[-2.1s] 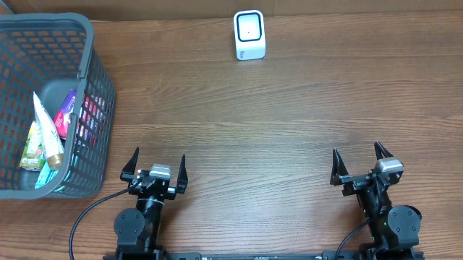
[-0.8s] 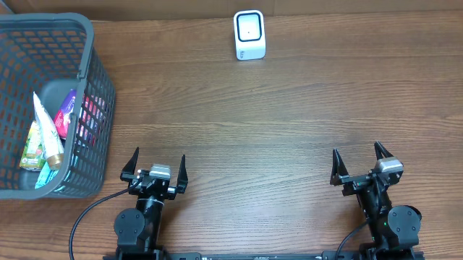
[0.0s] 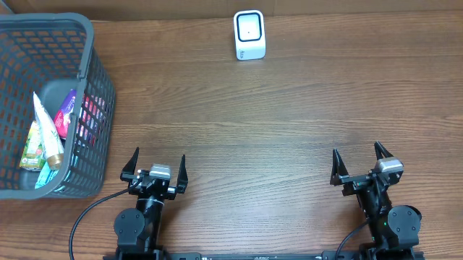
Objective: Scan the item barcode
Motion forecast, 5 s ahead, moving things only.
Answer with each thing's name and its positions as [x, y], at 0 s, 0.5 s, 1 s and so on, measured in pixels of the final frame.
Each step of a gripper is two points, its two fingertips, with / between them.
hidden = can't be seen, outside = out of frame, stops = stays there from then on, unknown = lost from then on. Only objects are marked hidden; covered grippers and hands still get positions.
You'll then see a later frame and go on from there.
robot's left gripper: [140, 149]/[179, 156] [140, 149]/[179, 156] [140, 149]/[179, 156] [140, 149]/[179, 156] [140, 149]/[179, 156] [141, 149]/[180, 156] [141, 149]/[180, 156] [140, 149]/[180, 156] [140, 149]/[179, 156] [136, 149]/[177, 155] [124, 137]/[169, 144]
robot's right gripper: [335, 150]/[374, 143] [335, 150]/[374, 143] [335, 150]/[374, 143] [335, 150]/[374, 143] [335, 150]/[374, 143] [336, 150]/[374, 143] [336, 149]/[375, 142] [337, 148]/[377, 141] [334, 150]/[373, 142] [336, 152]/[377, 141] [345, 139]/[390, 127]

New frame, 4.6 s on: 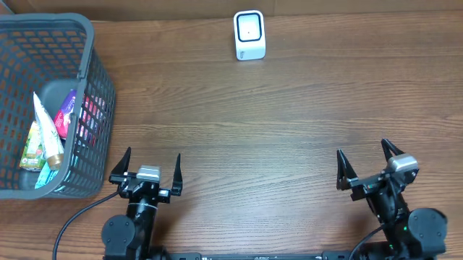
white tube with gold cap: [48, 132] [48, 132] [48, 132] [48, 132] [48, 132] [48, 132] [48, 132] [47, 131] [44, 128] [41, 125] [39, 123]
pink and purple packet: [77, 117] [77, 117] [77, 117] hidden hidden [77, 117] [77, 117] [75, 116] [69, 109] [63, 103] [60, 99]
robot's left gripper: [133, 149]/[175, 155] [121, 130]/[168, 138] [126, 91]/[172, 103] [162, 99]/[198, 105] [54, 87]/[98, 67] [4, 134]/[23, 110] [21, 136]/[41, 116] [21, 122]/[39, 106] [47, 140]/[62, 128] [50, 132]/[50, 132] [35, 116]/[35, 116]
robot's right gripper: [339, 150]/[380, 139] [347, 136]/[392, 123] [341, 124]/[385, 113] [321, 115]/[357, 105] [320, 116]/[356, 106] [317, 121]/[351, 114] [313, 118]/[346, 114] [310, 116]/[343, 114] stops

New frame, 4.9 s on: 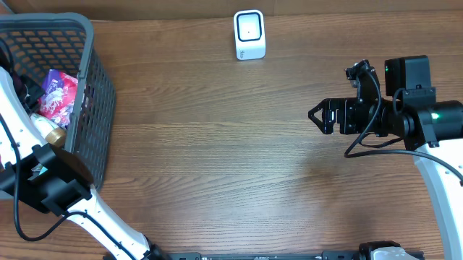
white tube with gold cap: [38, 122] [42, 125] [46, 128] [49, 131] [83, 105] [117, 80] [204, 98] [268, 122] [278, 118] stops
pink and purple packet: [59, 97] [65, 104] [72, 110] [78, 116] hidden hidden [78, 116] stops
robot's left gripper: [32, 115]/[32, 115] [50, 134]/[59, 125] [63, 144]/[67, 140] [45, 127]/[45, 126] [30, 81]/[30, 81] [81, 51]/[81, 51] [208, 89]/[208, 89] [266, 119]/[266, 119] [265, 89]/[290, 86] [140, 27]/[167, 12] [7, 112]/[28, 79]
robot's right gripper: [310, 116]/[343, 113] [310, 116]/[343, 113] [310, 116]/[343, 113] [310, 116]/[343, 113] [310, 115]/[342, 112] [311, 113]/[341, 110] [373, 96]/[403, 116] [382, 99]/[409, 121] [382, 99]/[410, 121] [381, 102]/[410, 124] [380, 106]/[409, 127]

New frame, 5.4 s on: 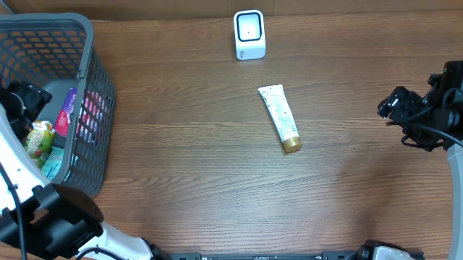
pink and purple packet: [78, 116] [78, 116] [78, 116] [103, 110] [134, 103] [166, 96] [213, 113] [231, 119] stops
robot's left gripper: [29, 129]/[46, 102] [64, 139]/[78, 117] [80, 135]/[83, 130] [66, 125]/[66, 125] [5, 97]/[5, 97] [140, 101]/[140, 101] [213, 118]/[222, 117] [169, 73]/[190, 68] [21, 126]/[41, 102] [36, 167]/[47, 145] [54, 171]/[66, 153]

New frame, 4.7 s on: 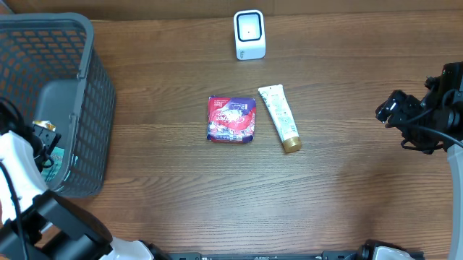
teal packet: [51, 168] hidden hidden [59, 149] [65, 149] [67, 149] [67, 149] [67, 149] [67, 149] [66, 149] [63, 151]
robot's left gripper: [41, 164]/[52, 143] [60, 176]/[72, 159] [63, 168]/[68, 162] [58, 151]/[58, 151] [17, 99]/[25, 91] [33, 135]/[63, 108] [54, 154]/[81, 132] [55, 143]/[88, 132] [54, 148]/[85, 139] [55, 146]/[89, 137] [60, 142]/[94, 137]

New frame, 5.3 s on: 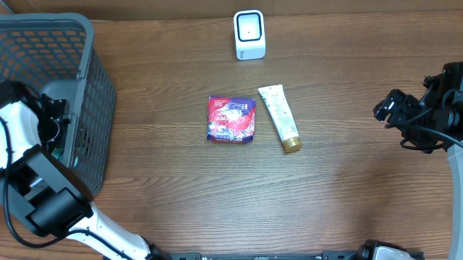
pink and purple packet: [231, 119] [231, 119] [231, 119] [231, 119] [231, 119] [231, 119] [231, 119] [231, 119] [239, 118] stops
teal packet: [62, 153] [62, 153] [60, 153] [58, 131] [58, 61] [100, 54] [170, 99] [192, 123] [197, 124] stops
robot's left gripper: [53, 146]/[87, 142] [50, 146]/[82, 142] [65, 146]/[77, 144] [68, 130]/[75, 127] [44, 38]/[54, 36] [109, 28]/[120, 26] [177, 88]/[185, 87] [190, 118]/[196, 117] [183, 102]/[217, 98] [67, 68]/[114, 51] [5, 142]/[34, 109]

